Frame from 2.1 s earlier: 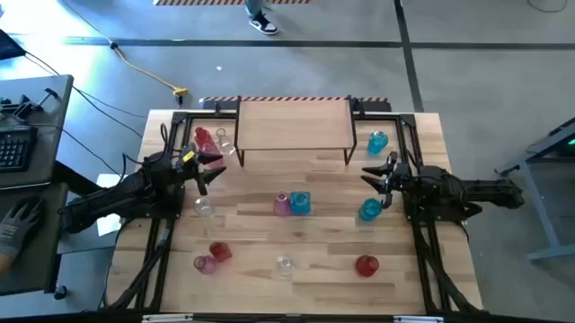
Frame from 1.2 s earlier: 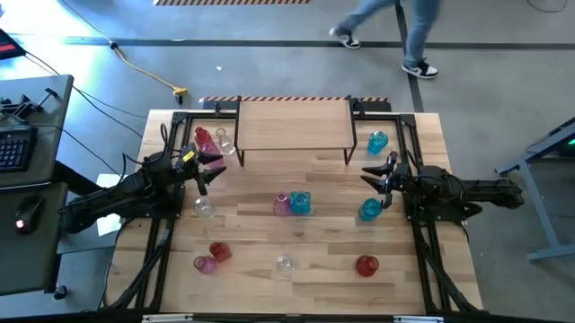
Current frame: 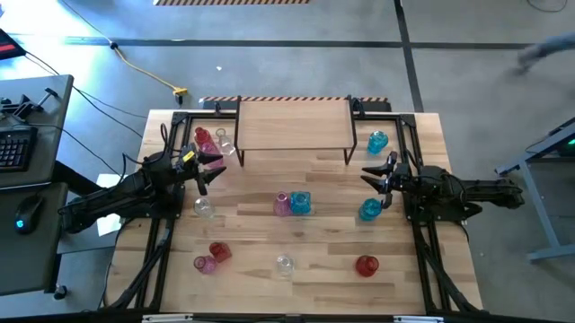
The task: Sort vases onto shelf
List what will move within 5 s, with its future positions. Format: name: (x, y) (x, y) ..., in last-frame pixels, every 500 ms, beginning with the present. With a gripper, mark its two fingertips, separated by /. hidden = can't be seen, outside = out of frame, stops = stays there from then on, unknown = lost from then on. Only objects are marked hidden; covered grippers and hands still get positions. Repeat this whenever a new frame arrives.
robot's left gripper: (224, 157)/(227, 168) (223, 157)/(227, 167) (222, 154)/(226, 164) (222, 154)/(226, 163) (221, 153)/(225, 162) (221, 152)/(225, 161) (221, 152)/(225, 161) (220, 151)/(225, 160) (220, 150)/(225, 159) (218, 147)/(224, 156) (211, 135)/(215, 144)

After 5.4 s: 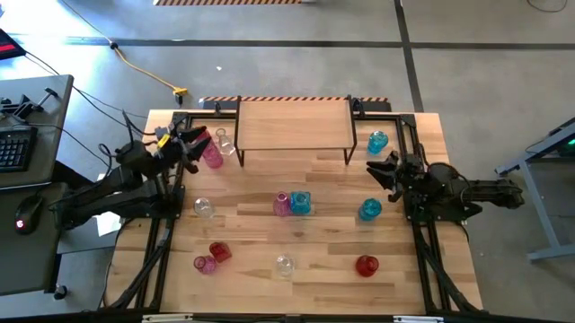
robot's left gripper: (208, 127)/(213, 136) (215, 116)/(221, 125) (213, 102)/(219, 112) (213, 97)/(222, 105) (210, 91)/(221, 97) (212, 103)/(222, 107) (210, 115)/(220, 118) (210, 120)/(219, 123) (212, 124)/(221, 128) (213, 130)/(222, 135) (215, 131)/(224, 135)
robot's right gripper: (367, 168)/(367, 163) (382, 155)/(382, 149) (395, 134)/(397, 127) (386, 115)/(390, 109) (381, 111)/(385, 107) (374, 115)/(379, 111) (372, 117)/(376, 112) (370, 119)/(374, 115) stops

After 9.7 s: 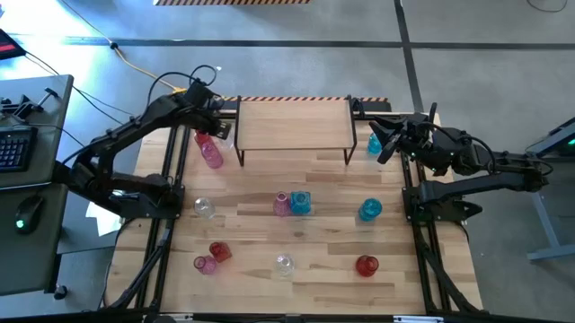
clear glass vase: (226, 138) (224, 131) (222, 121) (227, 107) (235, 91) (243, 77) (241, 77) (247, 90) (252, 103) (251, 108) (253, 108)
robot's left gripper: (220, 130)/(220, 130) (214, 123)/(215, 123) (208, 118)/(209, 118) (210, 104)/(211, 104) (219, 90)/(219, 90) (225, 73)/(225, 73) (228, 69)/(229, 69) (237, 81)/(238, 81) (241, 94)/(241, 94) (241, 99)/(242, 100) (243, 101)/(244, 101)

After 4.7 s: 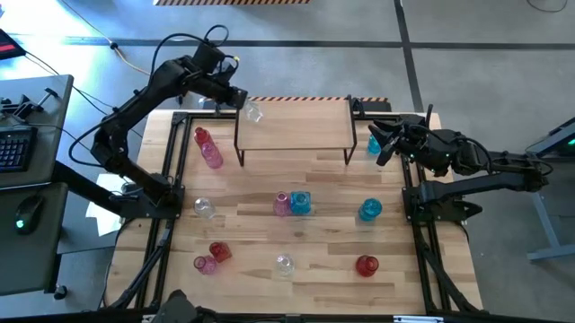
robot's left gripper: (242, 100)/(242, 100) (242, 98)/(243, 99) (241, 98)/(243, 99) (238, 94)/(239, 95) (238, 97)/(239, 98) (239, 98)/(240, 98) (238, 97)/(241, 98) (237, 95)/(240, 96) (240, 91)/(242, 92) (236, 83)/(238, 84) (234, 107)/(236, 109)

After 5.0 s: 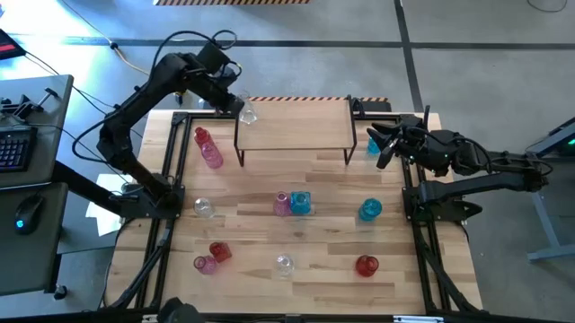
robot's left gripper: (234, 107)/(236, 109) (237, 104)/(240, 106) (240, 99)/(243, 101) (242, 102)/(245, 104) (244, 98)/(246, 100) (236, 93)/(239, 95) (236, 101)/(238, 104) (244, 116)/(245, 120) stops
robot's right gripper: (366, 129)/(370, 125) (366, 129)/(370, 125) (366, 129)/(370, 125) (366, 129)/(370, 125) (366, 129)/(370, 125) (366, 120)/(370, 116) (364, 112)/(368, 110) (347, 116)/(351, 113) (333, 116)/(337, 111) (311, 144)/(316, 139) (299, 167)/(304, 163)

